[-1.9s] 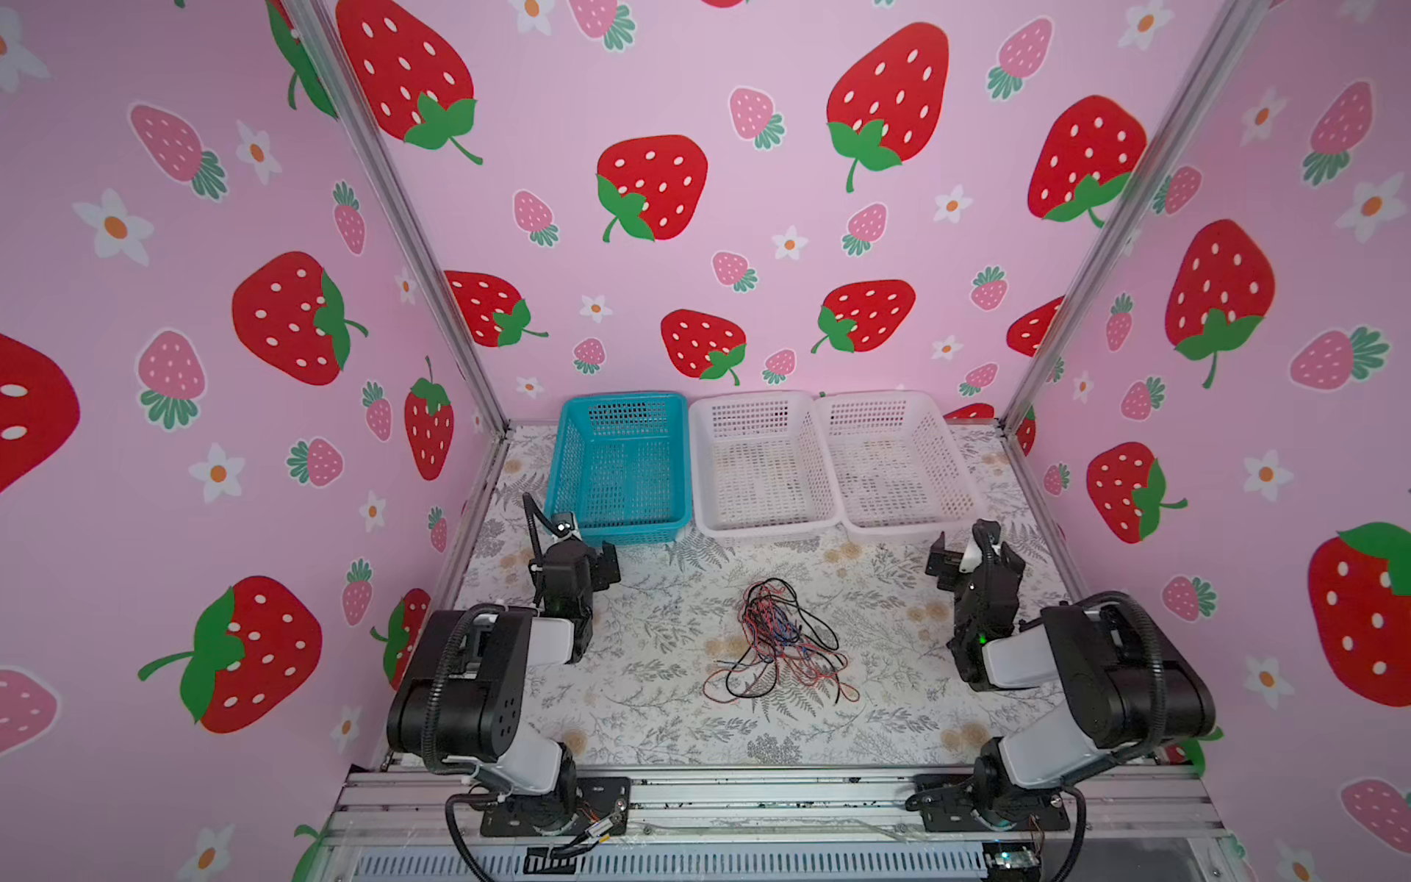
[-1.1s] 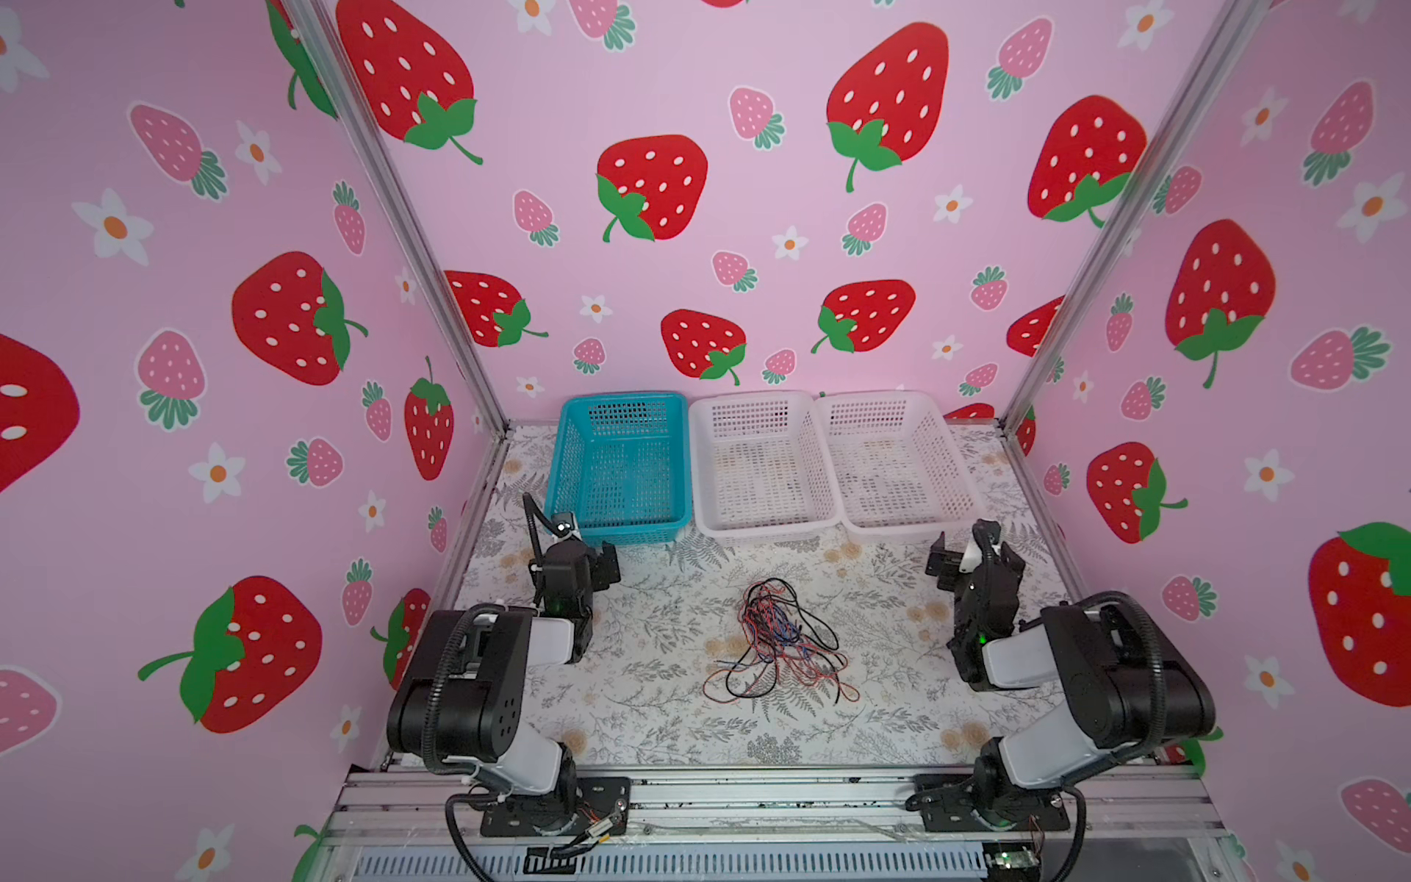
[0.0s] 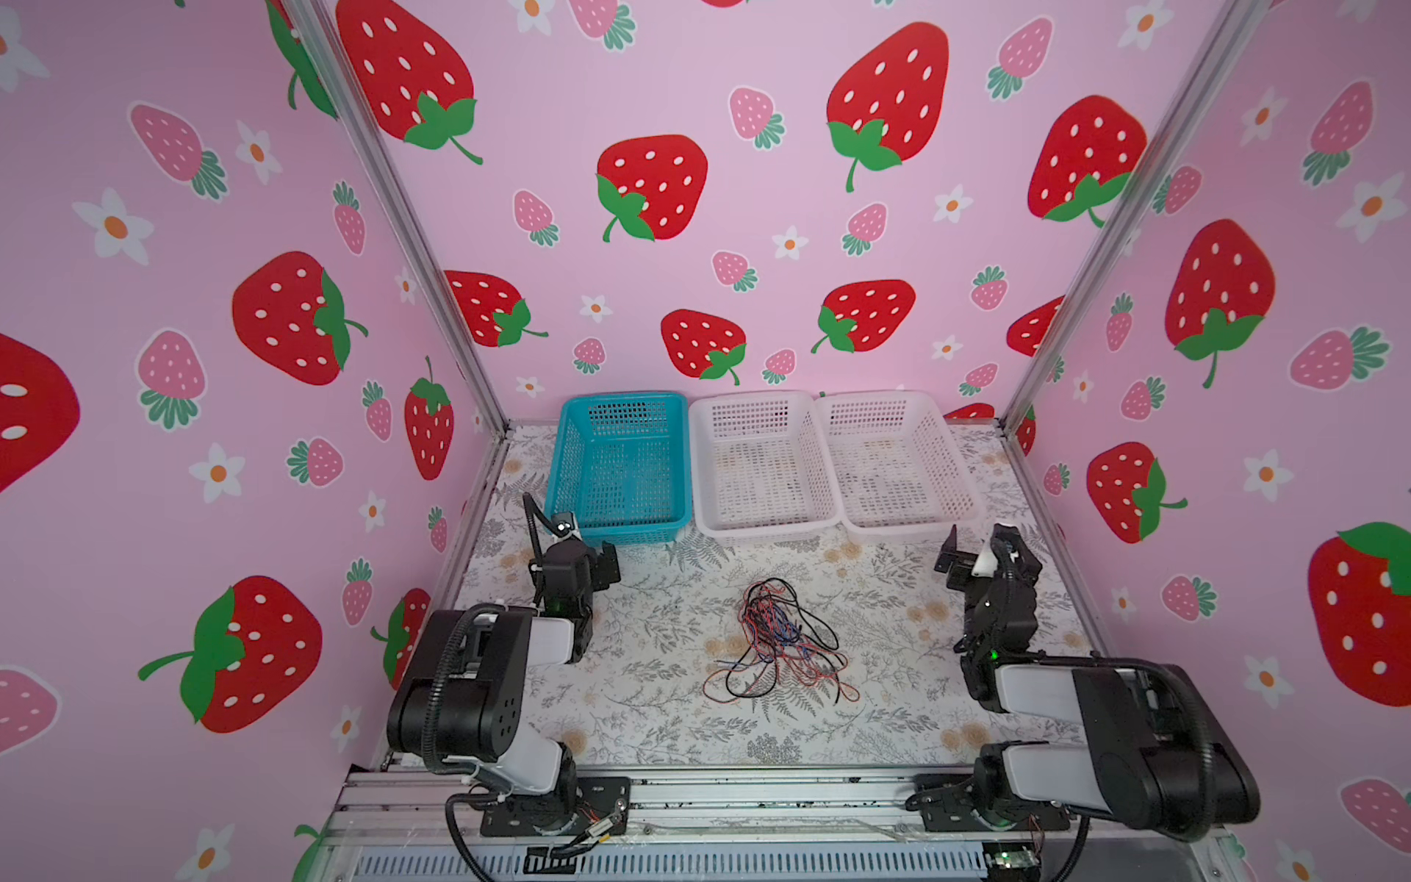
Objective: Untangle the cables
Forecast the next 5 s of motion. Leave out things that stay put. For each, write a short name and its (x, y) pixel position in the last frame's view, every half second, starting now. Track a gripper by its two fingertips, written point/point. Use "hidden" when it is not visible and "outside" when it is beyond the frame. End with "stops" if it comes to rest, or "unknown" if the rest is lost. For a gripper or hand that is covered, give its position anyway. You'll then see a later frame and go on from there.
red cable: (780, 659) (780, 659) (780, 659) (780, 659) (780, 658) (775, 659) (770, 670) (764, 674) (750, 669) (747, 668) (762, 676)
black cable: (787, 626) (787, 626) (787, 626) (786, 626) (781, 627) (772, 631) (762, 638) stops
black cable: (765, 653) (765, 653) (765, 653) (765, 653) (763, 654) (758, 664) (753, 677) (746, 677) (735, 673) (728, 674) (742, 683)
blue cable: (787, 637) (787, 637) (787, 637) (787, 637) (784, 636) (774, 639) (766, 647) stops
robot's left gripper: (551, 554)/(603, 545) (550, 551)/(603, 542) (550, 532)/(607, 523) (587, 545)/(633, 526) (635, 582)/(678, 561) (680, 631)/(724, 617) (708, 642)/(733, 633) (733, 640)/(745, 637) (730, 640)/(732, 640) stops
robot's right gripper: (955, 528)/(1015, 540) (909, 503)/(964, 497) (849, 535)/(886, 524) (778, 606)/(806, 587) (774, 635)/(791, 623) (766, 632)/(768, 630) (759, 642)/(761, 640) (759, 645)/(760, 642) (762, 640)/(771, 623) (770, 645)/(777, 623) (765, 639)/(766, 638)

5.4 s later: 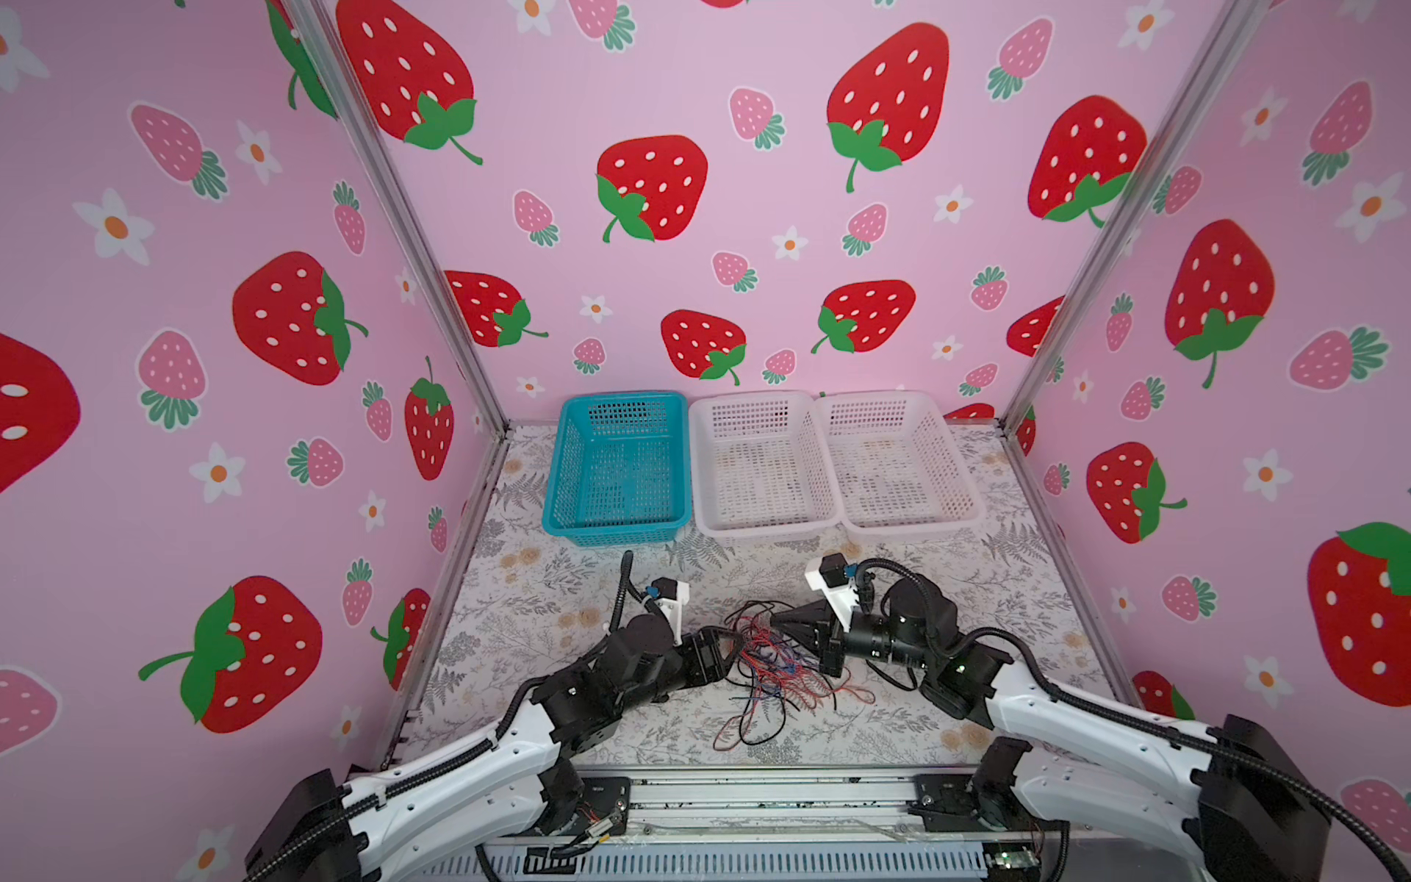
red cable: (776, 657) (777, 652) (773, 646) (762, 644) (755, 645) (753, 645) (755, 643) (765, 634) (802, 613) (829, 585) (843, 582)
red cable: (778, 684) (781, 678) (778, 672) (764, 668) (755, 669) (752, 671) (750, 672) (754, 670) (760, 673) (745, 679) (735, 687)
black cable: (763, 639) (760, 622) (760, 598) (774, 582) (779, 610) (761, 650) (752, 657) (758, 649) (783, 629) (785, 603) (781, 592)
black cable: (758, 692) (760, 686) (754, 676) (740, 672) (726, 678) (715, 682) (710, 683) (714, 682) (711, 690) (722, 686) (729, 688)
blue cable: (776, 655) (788, 651) (787, 644) (769, 639) (755, 644) (752, 648) (755, 648) (768, 644) (779, 642) (760, 642) (748, 647)
robot's left gripper: (715, 645)/(743, 639) (732, 653)/(758, 648) (748, 663)/(761, 661) (747, 660)/(749, 659) (742, 667)/(744, 667) (745, 663)/(748, 663) (748, 666)/(750, 666) (745, 667)/(747, 667) (752, 655)/(754, 654) (730, 671)/(732, 670) (715, 670)/(717, 669)
robot's right gripper: (771, 622)/(771, 621) (766, 571)/(767, 570) (777, 524)/(777, 523) (835, 469)/(835, 468) (816, 560)/(818, 559) (769, 643)/(786, 622) (758, 647)/(766, 637) (781, 619)/(782, 618) (836, 574)/(837, 574) (921, 523)/(922, 522) (871, 560)/(872, 560)

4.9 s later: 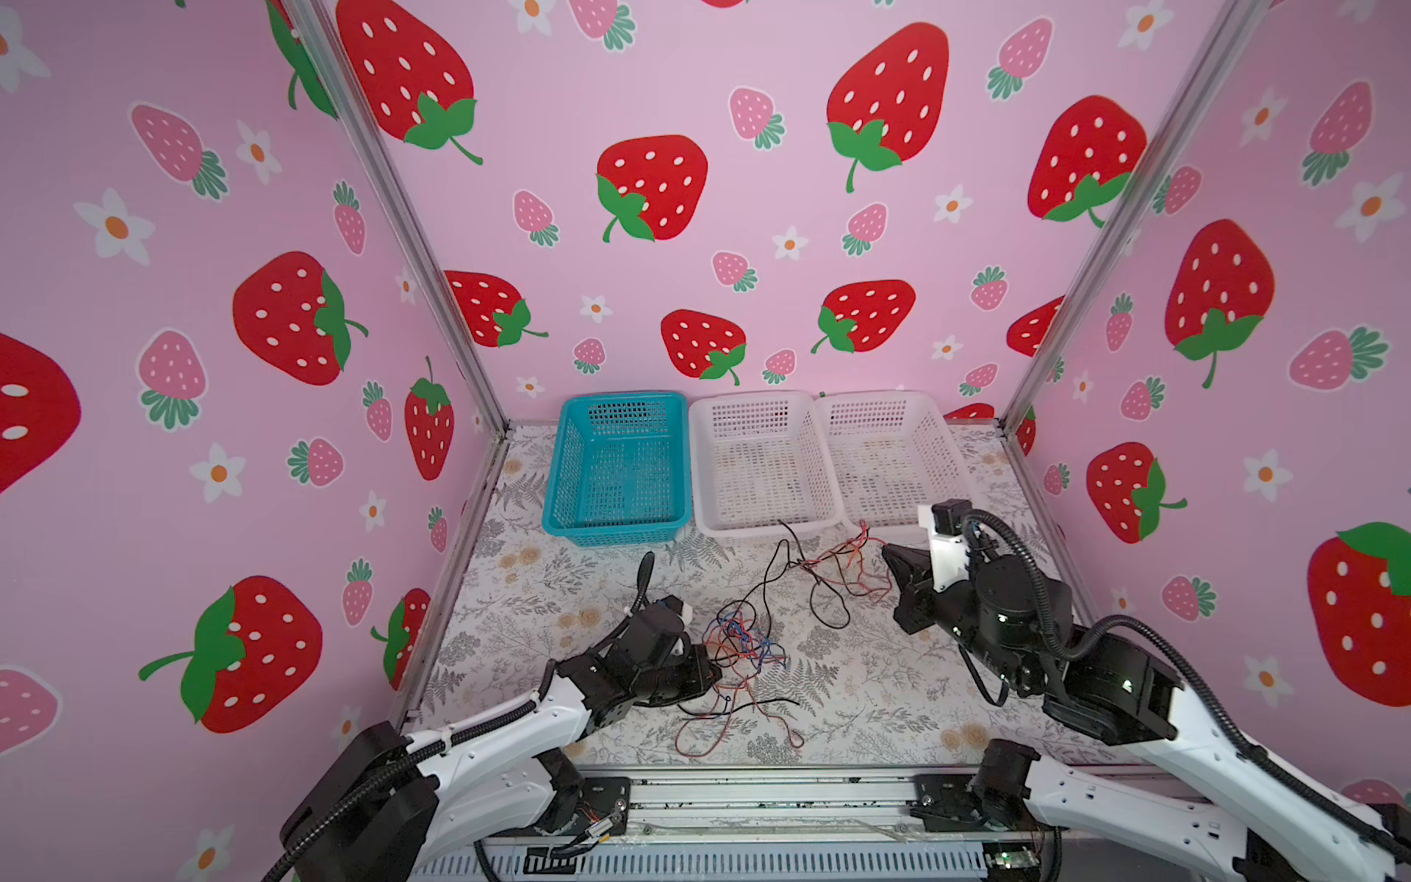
red cable: (849, 564) (827, 631) (796, 620) (789, 613) (799, 598) (828, 585) (827, 600) (800, 611) (772, 600) stops
red cable: (734, 684) (736, 697) (730, 710) (753, 728) (787, 754) (775, 743) (760, 728) stops
black cable: (787, 584) (763, 613) (770, 626) (772, 634) (774, 633) (765, 615) (747, 613) (740, 616) (735, 622) stops
black cable: (730, 684) (725, 699) (723, 706) (734, 711) stops
blue cable: (745, 642) (756, 661) (752, 676) (766, 686) (785, 697) (763, 680) (732, 665) (712, 672) (701, 682) stops
robot's left gripper: (717, 674)/(719, 673) (714, 643)/(744, 634) (744, 638)/(775, 635) (750, 646)/(777, 645) (756, 643)/(760, 643) (713, 630)/(715, 629) (684, 595)/(686, 594) (670, 600)/(704, 591) (722, 599)/(750, 605) (728, 615)/(751, 621) (727, 614)/(729, 615)
robot's right gripper: (887, 547)/(888, 547) (830, 596)/(831, 596) (810, 599)/(811, 598) (804, 599)/(804, 598) (830, 584)/(831, 583) (887, 559)/(887, 559) (855, 594)/(856, 594) (834, 604)/(835, 603) (802, 578)/(802, 577) (790, 582)/(791, 581) (801, 586)/(801, 585)

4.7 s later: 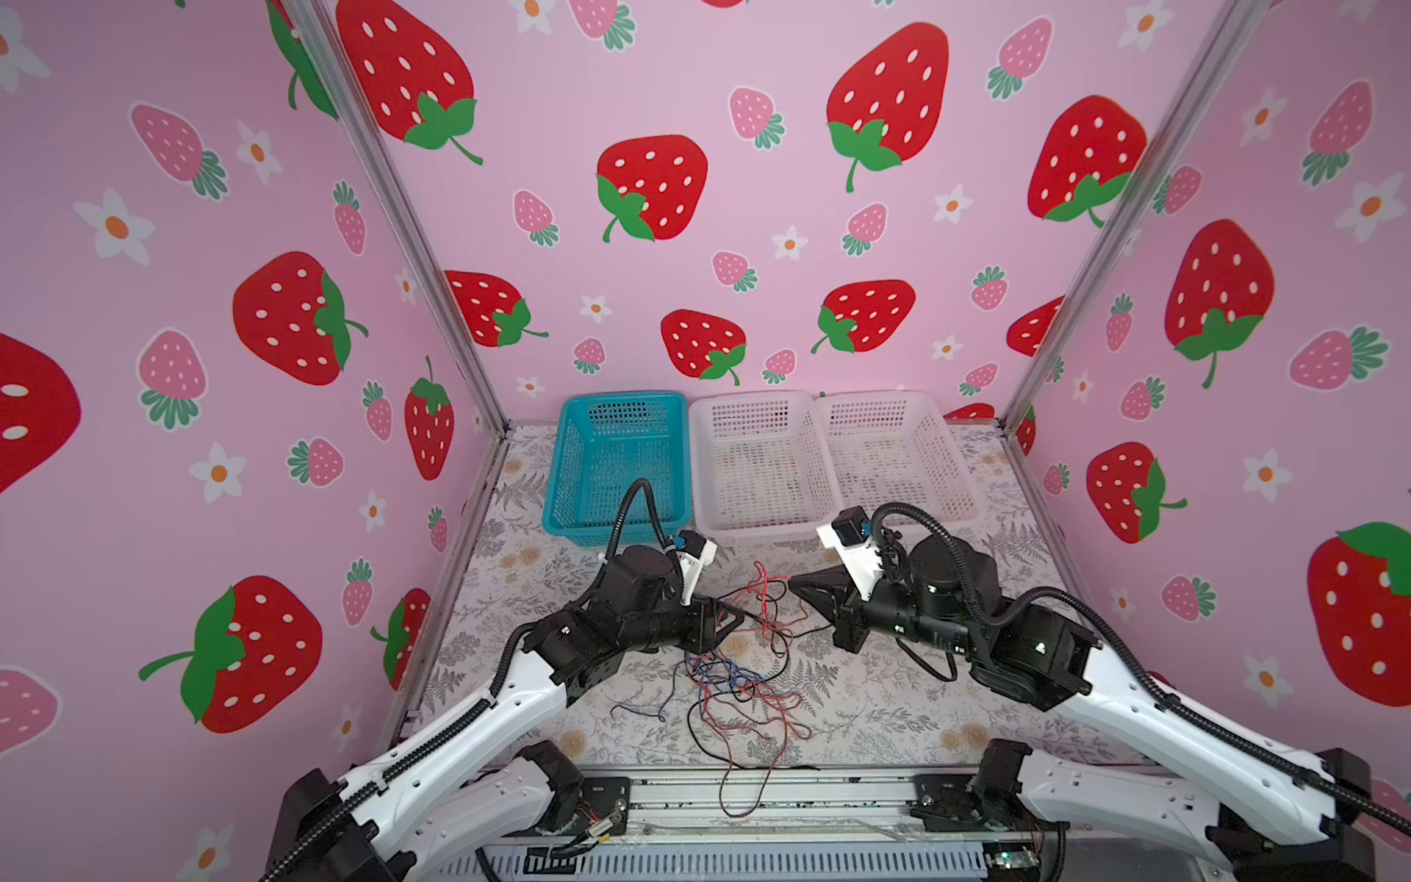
red cable: (758, 602) (764, 602) (756, 599) (747, 597) (741, 583) (733, 576) (736, 571) (751, 562) (765, 553) stops
robot's left gripper: (729, 613)/(744, 617) (716, 610)/(718, 610) (666, 591)/(668, 591) (653, 587)/(655, 587) (679, 566)/(680, 566) (697, 566)/(698, 565) (686, 569)/(713, 565) (702, 614)/(734, 616) (724, 612)/(755, 630) (756, 623)/(778, 648) (760, 636)/(761, 637)
robot's right gripper: (791, 583)/(792, 582) (814, 593)/(815, 593) (847, 621)/(848, 621) (846, 617)/(847, 617) (829, 602)/(854, 591) (751, 608)/(772, 582) (758, 600)/(759, 599) (775, 583)/(776, 582) (770, 600)/(770, 599) stops

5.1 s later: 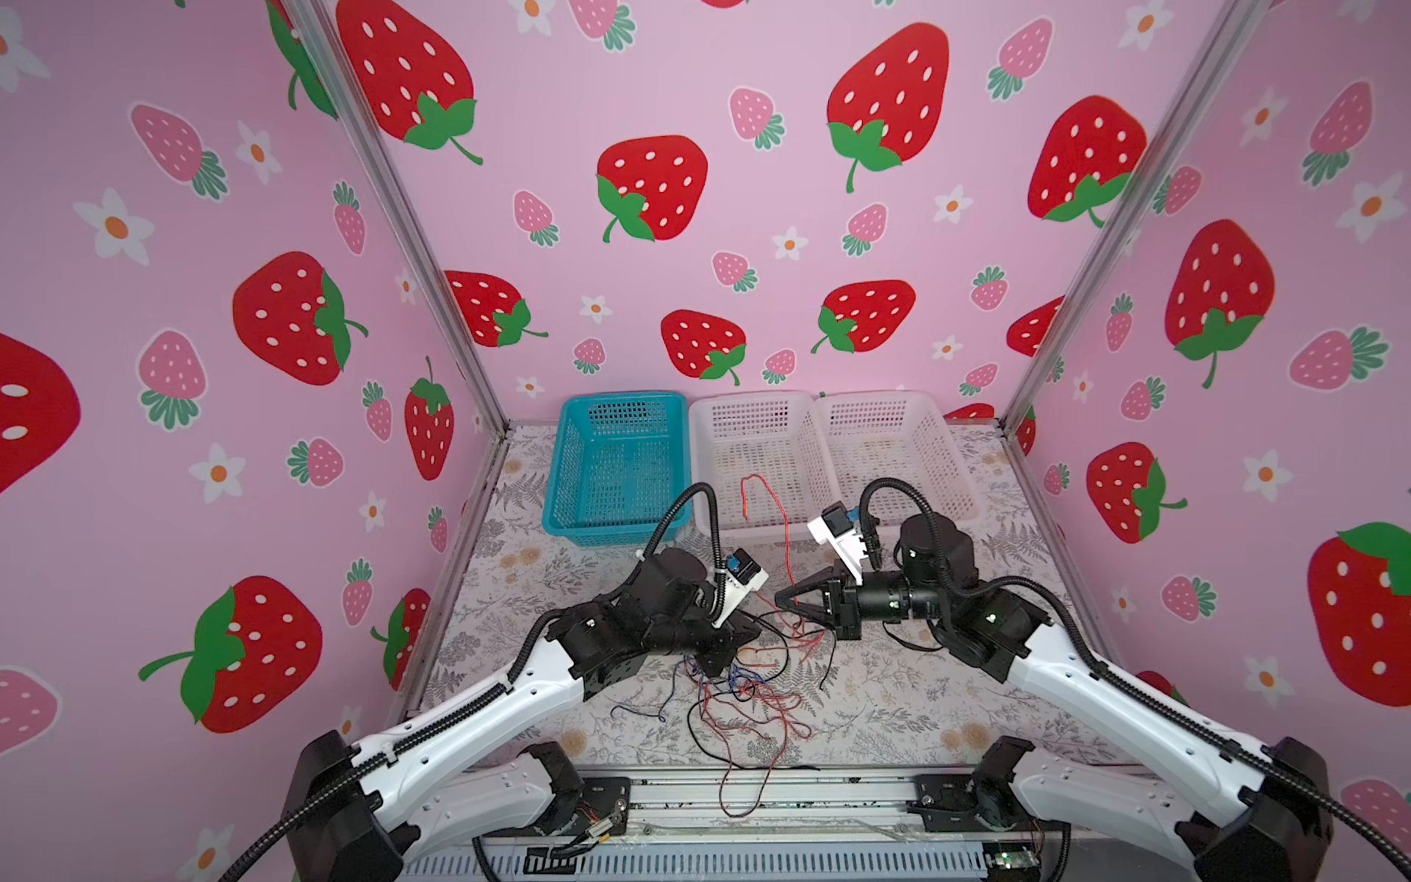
red cable: (774, 560) (794, 584) (823, 544) (819, 492) (798, 459) (702, 419) (644, 427) (629, 455) (627, 475) (626, 487) (626, 487)
black cable: (745, 639) (734, 622) (740, 624) (745, 628) (745, 631) (745, 631) (745, 631) (745, 631) (745, 631) (741, 624) (722, 609)
robot's left gripper: (757, 631)/(759, 633) (711, 572)/(712, 573) (696, 580)/(698, 581) (695, 593)/(697, 594) (681, 598)/(683, 599) (673, 600)/(674, 601) (671, 600)/(672, 602) (671, 601)/(673, 602) (670, 602)/(672, 603) (675, 587)/(677, 588) (690, 562)/(692, 564)
robot's right gripper: (776, 600)/(776, 599) (805, 637)/(805, 636) (835, 591)/(836, 590) (838, 538)/(839, 538) (808, 525)/(809, 524) (721, 479)/(722, 478) (648, 468)/(649, 468) (638, 484)/(649, 481) (703, 478)/(726, 470) (747, 629)/(764, 613) (722, 643)/(738, 627)

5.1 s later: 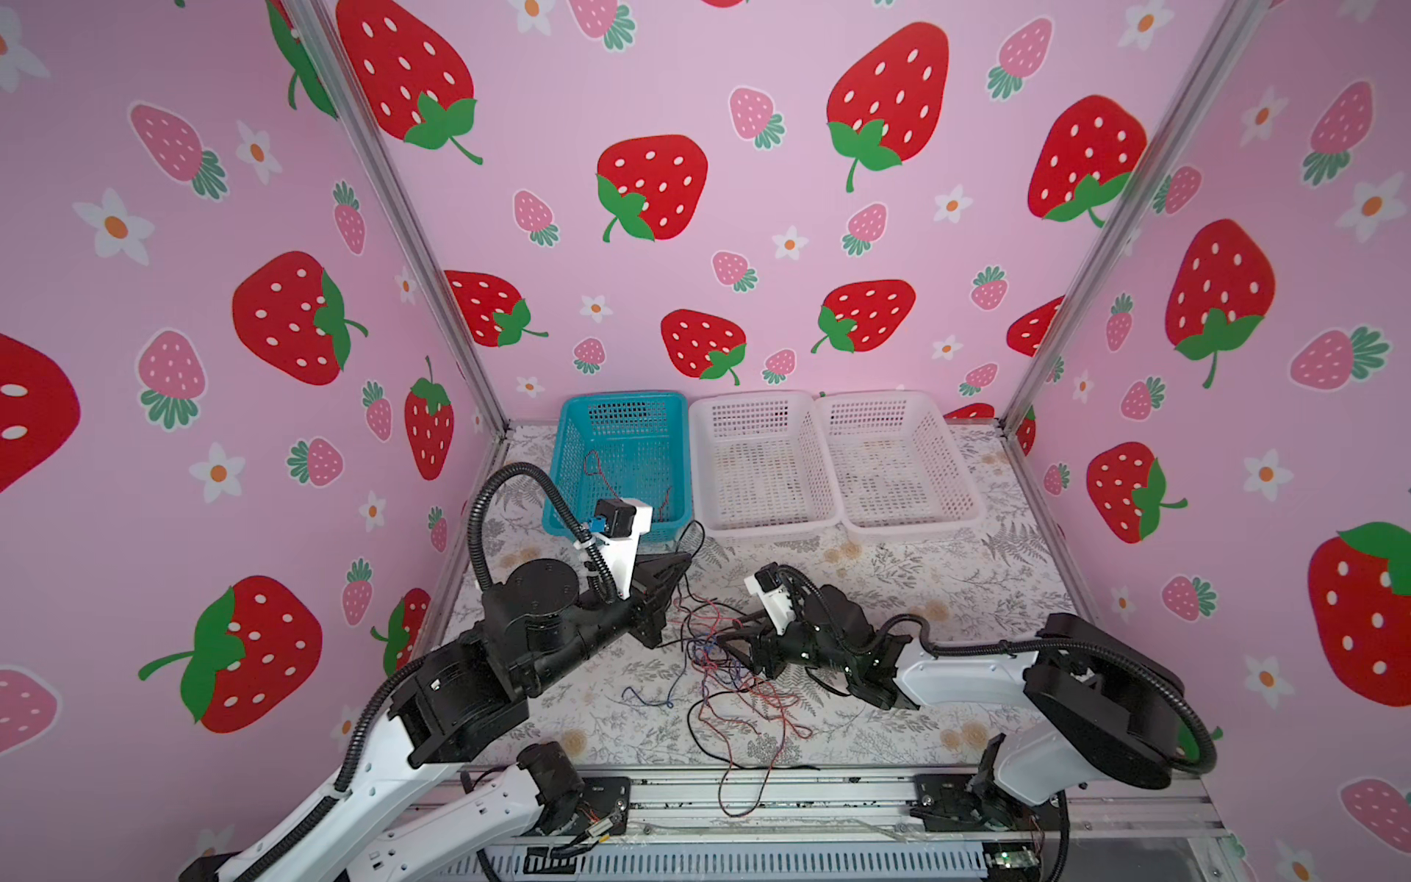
red cable: (750, 714) (745, 717) (737, 711) (740, 704) (738, 694) stops
black cable: (719, 606) (690, 595) (699, 590) (701, 585) (717, 607) (758, 631) (776, 617) (765, 617) (753, 606) (745, 584) (732, 525)
blue cable: (699, 666) (701, 666) (722, 657) (732, 640) (746, 632) (756, 626) (762, 623) (763, 631) (764, 642) stops
robot's left gripper: (690, 558)/(691, 559) (689, 539)/(691, 540) (697, 492)/(700, 493) (729, 490)/(731, 491) (733, 501)/(743, 505) (698, 563)/(732, 576) (720, 615)/(747, 626) (737, 619)/(740, 619) (729, 587)/(731, 588) (730, 543)/(732, 544) (707, 455)/(709, 456)
robot's right gripper: (718, 641)/(733, 626) (725, 626)/(726, 625) (748, 632)/(758, 625) (727, 597)/(747, 569) (711, 586)/(712, 585) (732, 565)/(733, 563) (741, 556)/(741, 555) (749, 565)/(750, 564) (797, 616)/(819, 601) (784, 653)/(800, 632) (769, 664)/(785, 641)

